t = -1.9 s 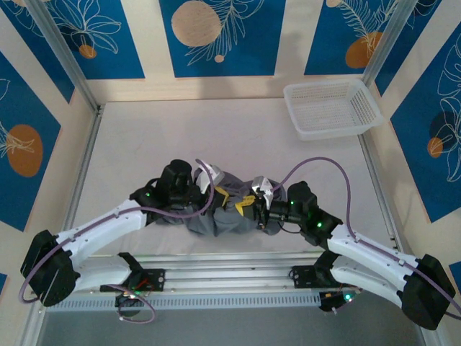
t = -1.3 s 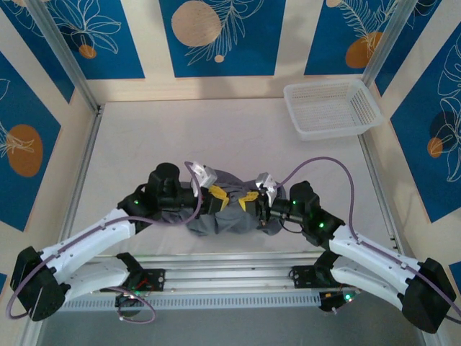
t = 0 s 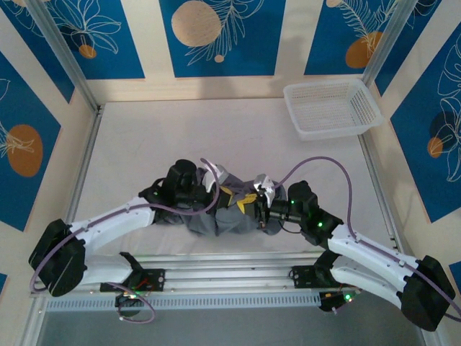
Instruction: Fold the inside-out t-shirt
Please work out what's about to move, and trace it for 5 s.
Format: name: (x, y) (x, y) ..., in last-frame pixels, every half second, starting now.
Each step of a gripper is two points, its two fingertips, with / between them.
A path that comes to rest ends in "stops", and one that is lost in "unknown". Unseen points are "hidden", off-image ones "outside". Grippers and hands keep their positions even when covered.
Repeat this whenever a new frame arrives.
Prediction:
robot's left gripper: (234, 196)/(234, 197) (229, 181)/(229, 181) (225, 211)/(231, 218) (228, 214)/(228, 214) (226, 196)/(226, 196) (229, 197)/(229, 197) (226, 197)/(226, 197) (214, 194)/(219, 197) (213, 196)/(225, 205) (204, 181)/(204, 181) (208, 190)/(209, 190)
robot's right gripper: (239, 201)/(239, 201) (245, 200)/(252, 194) (245, 200)/(254, 194) (252, 196)/(261, 192) (246, 211)/(256, 194) (237, 207)/(244, 189) (239, 195)/(240, 192) (237, 184)/(238, 183) (239, 178)/(239, 178) (264, 169)/(264, 169) (271, 194)/(272, 194)

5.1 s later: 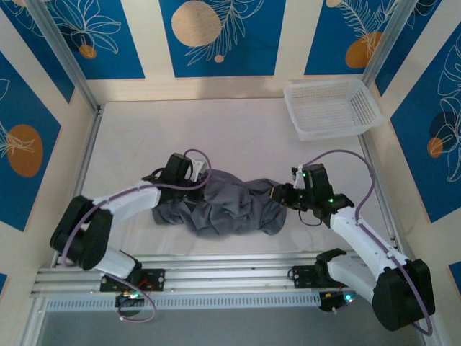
robot's left gripper: (207, 190)/(208, 190) (207, 188)/(207, 188) (206, 184)/(206, 184) (205, 185)/(205, 185) (200, 185)/(200, 185) (190, 176)/(201, 178) (205, 181)/(215, 185) (225, 176)/(238, 181) (219, 179)/(219, 179) (217, 171)/(217, 171) (218, 188)/(230, 194)
robot's right gripper: (272, 193)/(278, 196) (247, 200)/(253, 200) (237, 190)/(248, 190) (233, 191)/(244, 191) (263, 199)/(264, 200) (241, 186)/(249, 187) (248, 190)/(249, 190) (252, 191)/(252, 191) (259, 187)/(260, 187) (264, 209)/(264, 209) (283, 211)/(290, 215)

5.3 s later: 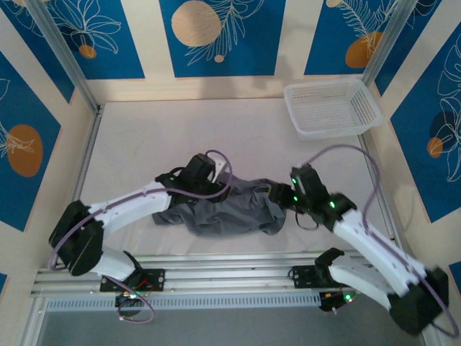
robot's left gripper: (214, 183)/(226, 189) (211, 183)/(224, 190) (211, 183)/(224, 190) (211, 183)/(224, 191) (207, 184)/(221, 191) (211, 190)/(228, 199) (211, 191)/(227, 200) (211, 191)/(227, 200) (211, 191)/(228, 200) (211, 191)/(228, 200) (190, 211)/(209, 216)
robot's right gripper: (273, 193)/(285, 197) (259, 182)/(275, 186) (260, 183)/(273, 185) (264, 185)/(268, 186) (281, 174)/(282, 174) (278, 170)/(278, 170) (266, 196)/(272, 196) (259, 200)/(274, 198) (258, 208)/(270, 204) (263, 202)/(272, 200) (264, 186)/(264, 185)

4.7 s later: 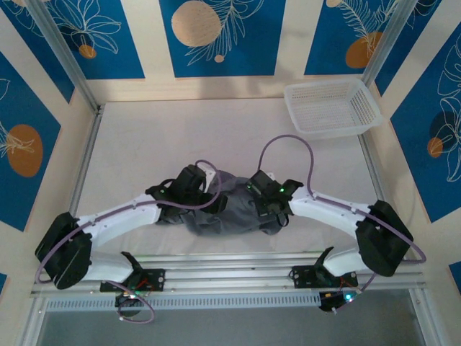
grey t-shirt: (221, 203) (221, 202) (220, 161) (227, 152) (234, 161) (235, 162) (235, 162) (242, 160) (251, 156) (259, 153) (254, 145)
robot's left gripper: (207, 194)/(224, 201) (201, 217)/(203, 217) (186, 89)/(186, 89) (230, 79)/(243, 82) (200, 171)/(215, 173) (217, 200)/(227, 200) (217, 200)/(222, 199) (193, 181)/(194, 181) (105, 75)/(105, 75) (108, 91)/(108, 91) (74, 103)/(75, 103)
robot's right gripper: (268, 202)/(268, 202) (260, 189)/(260, 189) (262, 173)/(262, 173) (281, 147)/(282, 147) (292, 168)/(292, 168) (287, 170)/(288, 170) (290, 173)/(290, 173) (310, 158)/(310, 158) (379, 66)/(379, 66) (428, 55)/(428, 56) (453, 78)/(454, 78)

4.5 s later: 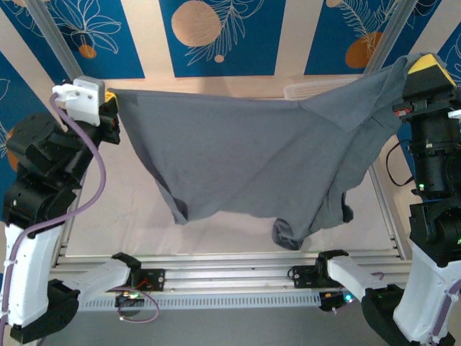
grey t-shirt: (259, 153) (254, 145) (249, 137) (245, 127) (244, 134) (243, 164) (245, 168) (242, 174) (238, 180) (236, 179) (229, 172)
robot's left gripper: (108, 91)/(108, 91) (74, 103)/(75, 103) (115, 79)/(115, 79) (107, 86)/(107, 86) (75, 88)/(75, 88) (138, 63)/(138, 63) (135, 89)/(156, 87) (176, 150)/(181, 149) (145, 194)/(156, 190) (158, 196)/(160, 195) (138, 177)/(138, 177)
robot's right gripper: (428, 55)/(428, 56) (454, 78)/(454, 78) (380, 32)/(381, 32) (369, 34)/(369, 35) (428, 56)/(428, 56) (359, 24)/(360, 24) (300, 43)/(318, 49) (262, 125)/(272, 126) (293, 218)/(307, 224) (278, 203)/(278, 203) (259, 170)/(260, 171)

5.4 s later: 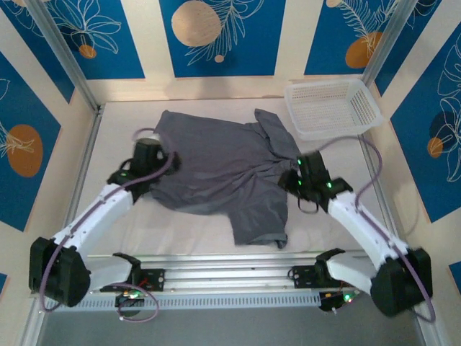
robot's left gripper: (162, 163)/(175, 158) (247, 219)/(258, 229) (251, 235)/(255, 241) (228, 225)/(228, 225) (206, 209)/(210, 210) (185, 195)/(194, 196) (175, 202)/(185, 203) (175, 202)/(185, 203) (150, 202)/(160, 200) (143, 196)/(150, 193) (148, 193)/(148, 193)
robot's right gripper: (282, 180)/(291, 184) (287, 230)/(297, 236) (281, 233)/(281, 234) (264, 217)/(273, 221) (257, 237)/(266, 237) (226, 240)/(235, 236) (223, 244)/(232, 239) (224, 244)/(230, 241) (240, 223)/(240, 222) (264, 199)/(264, 199) (264, 195)/(264, 195)

